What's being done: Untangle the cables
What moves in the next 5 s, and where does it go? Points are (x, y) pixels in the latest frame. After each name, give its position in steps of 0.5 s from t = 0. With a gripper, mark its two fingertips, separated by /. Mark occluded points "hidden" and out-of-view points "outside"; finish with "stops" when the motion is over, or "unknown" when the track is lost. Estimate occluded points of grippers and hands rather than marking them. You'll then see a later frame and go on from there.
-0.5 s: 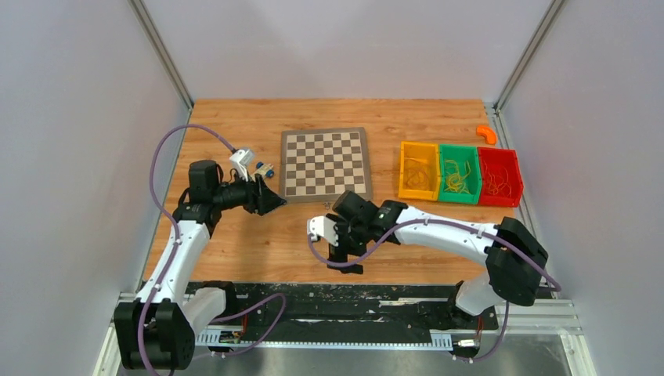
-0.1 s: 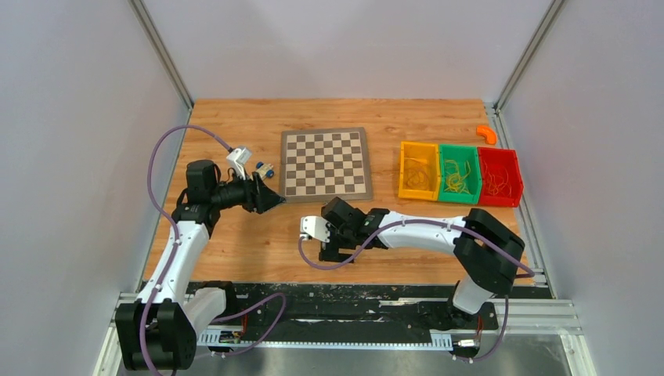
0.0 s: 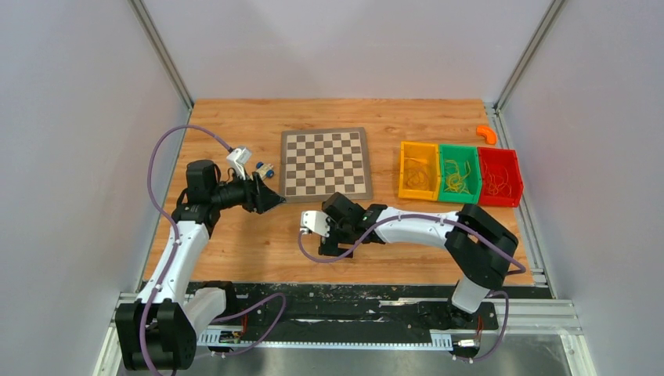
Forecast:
robot's left gripper: (274, 194)/(285, 198) (275, 194)/(286, 199) (275, 194)/(285, 199) (275, 194)/(285, 199) (275, 195)/(286, 199) (275, 195)/(286, 199) (275, 194)/(286, 198) (275, 194)/(286, 198) (275, 194)/(286, 198) (260, 184)/(280, 187) (234, 195)/(260, 196)
robot's right gripper: (339, 249)/(342, 219) (336, 235)/(338, 214) (342, 231)/(342, 230) (368, 186)/(368, 186) (415, 137)/(415, 136) (436, 150)/(437, 150) (430, 162)/(430, 163) (421, 171)/(422, 171) (418, 156)/(429, 157) (413, 146)/(444, 140) (424, 192)/(454, 186)

